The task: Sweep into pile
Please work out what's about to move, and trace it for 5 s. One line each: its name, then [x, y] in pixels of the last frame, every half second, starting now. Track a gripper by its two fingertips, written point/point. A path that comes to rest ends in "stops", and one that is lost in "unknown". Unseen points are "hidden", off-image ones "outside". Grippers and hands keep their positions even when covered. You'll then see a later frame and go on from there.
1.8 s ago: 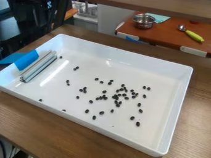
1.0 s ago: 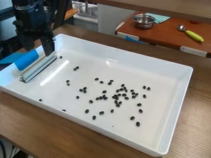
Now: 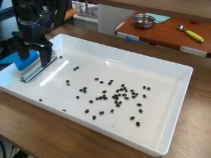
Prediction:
silver metal bar: [39, 67] [39, 67] [39, 69] [40, 72] [51, 80] [61, 87] [75, 95] [90, 100] [106, 109] [100, 103] [76, 74]
black beans: [109, 96] [109, 96] [109, 96] [109, 96] [109, 96] [108, 98] [108, 100] [112, 101] [115, 106] [114, 106] [113, 106]
white plastic tray: [101, 89] [101, 89] [101, 89] [101, 89] [101, 89] [100, 91] [99, 92] [99, 91] [99, 93] stops
black robot gripper: [24, 59]/[45, 66] [23, 67]/[43, 75] [22, 74]/[37, 82] [21, 80]/[31, 87] [31, 90]/[41, 97] [39, 98]/[49, 105] [53, 108]/[64, 115] [68, 113]/[80, 121] [84, 124]/[97, 133] [79, 115]/[92, 122] [54, 84]/[65, 89]

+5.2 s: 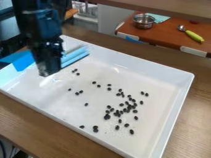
silver metal bar: [65, 61] [48, 53] [42, 53] [44, 57] [46, 59] [54, 66] [63, 73] [79, 80] [100, 91] [110, 98] [121, 105]
black beans: [113, 106] [113, 106] [113, 106] [113, 106] [113, 106] [114, 106] [114, 106] [116, 106] [120, 108] [127, 113] [134, 117]
black robot gripper: [41, 70]/[52, 73] [28, 61]/[38, 66] [24, 61]/[34, 67] [26, 65]/[36, 70] [28, 66]/[39, 72] [37, 74]/[47, 80] [46, 80]/[55, 86] [62, 88]/[72, 95] [83, 100]/[94, 107] [92, 108]/[103, 116] [101, 117]/[113, 125]

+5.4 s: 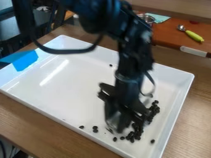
silver metal bar: [129, 111] [108, 92] [87, 73] [83, 70] [96, 73] [107, 80] [119, 90] [131, 100] [141, 110] [102, 83] [78, 83]
black beans: [140, 121] [140, 121] [140, 121] [140, 121] [140, 121] [140, 121] [140, 121] [141, 121] [144, 122] stops
black robot gripper: [108, 123]/[121, 132] [89, 103]/[100, 110] [69, 82]/[79, 89] [65, 78]/[75, 84] [78, 80]/[88, 87] [89, 88]/[99, 95] [100, 100]/[111, 107] [110, 111]/[121, 119] [117, 118]/[128, 127] [79, 92]/[88, 100] [54, 93]/[62, 100]

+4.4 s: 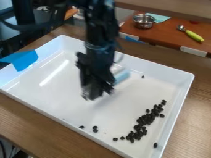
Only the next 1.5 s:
silver metal bar: [106, 83] [83, 83] [59, 84] [51, 85]
black robot gripper: [84, 92]/[93, 100] [59, 93]/[67, 100] [34, 93]/[42, 100] [26, 95]/[33, 102]

